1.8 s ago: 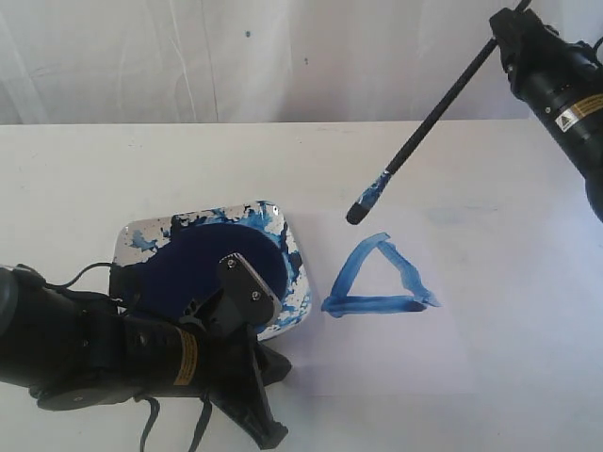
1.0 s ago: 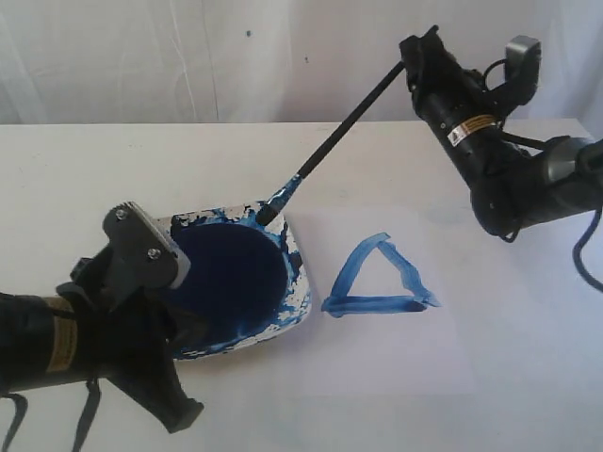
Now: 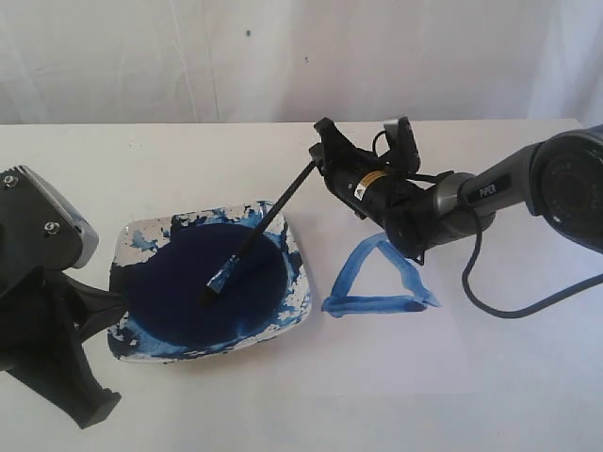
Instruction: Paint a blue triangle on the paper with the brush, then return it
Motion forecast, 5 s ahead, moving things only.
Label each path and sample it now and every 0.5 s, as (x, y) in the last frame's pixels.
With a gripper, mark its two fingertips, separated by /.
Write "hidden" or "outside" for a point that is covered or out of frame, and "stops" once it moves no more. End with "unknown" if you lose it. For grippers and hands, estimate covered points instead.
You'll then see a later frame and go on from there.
black paintbrush: (261, 229) (258, 235) (255, 240) stops
robot's left gripper: (155, 252)/(159, 255) (155, 252)/(158, 255) (155, 252)/(158, 255) (158, 249)/(161, 252) (119, 169)/(123, 172) outside outside outside outside outside outside
robot's right gripper: (313, 147)/(316, 153) (301, 159)/(305, 165) (291, 151)/(310, 177) (293, 161)/(328, 179) (415, 88)/(435, 90) outside outside stops

